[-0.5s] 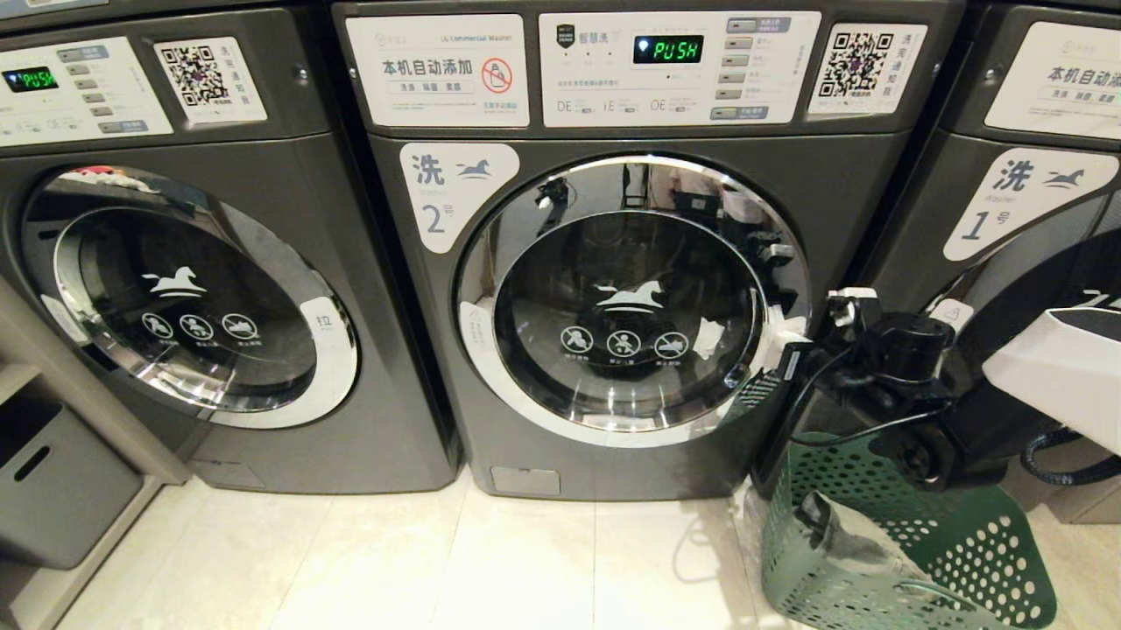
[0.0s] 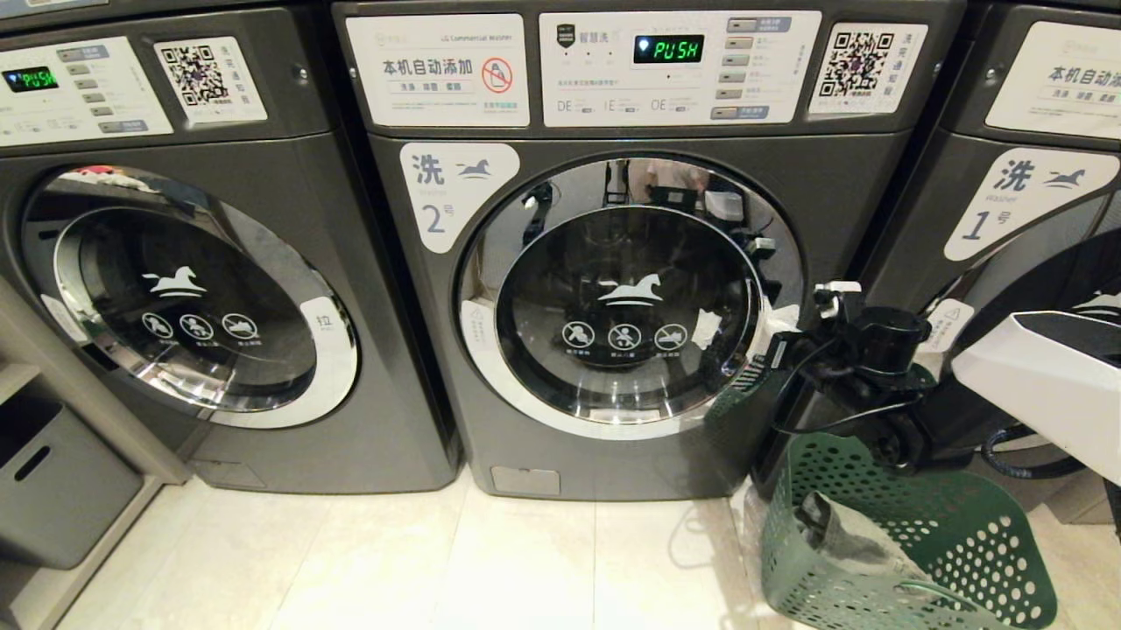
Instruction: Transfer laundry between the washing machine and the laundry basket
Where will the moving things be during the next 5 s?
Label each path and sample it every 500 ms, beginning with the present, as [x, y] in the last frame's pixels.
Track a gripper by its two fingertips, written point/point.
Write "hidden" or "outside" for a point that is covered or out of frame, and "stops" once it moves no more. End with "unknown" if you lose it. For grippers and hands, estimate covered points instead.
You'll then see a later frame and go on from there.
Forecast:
robot's right gripper: [773, 315]/[775, 315] [773, 317]/[775, 318] [778, 308]/[780, 308] [780, 302]/[782, 302] [775, 291]/[777, 291] [772, 293]/[774, 293] [773, 298]/[775, 298] [793, 347]/[795, 347] [879, 431]/[881, 430] [980, 489]/[983, 488] outside

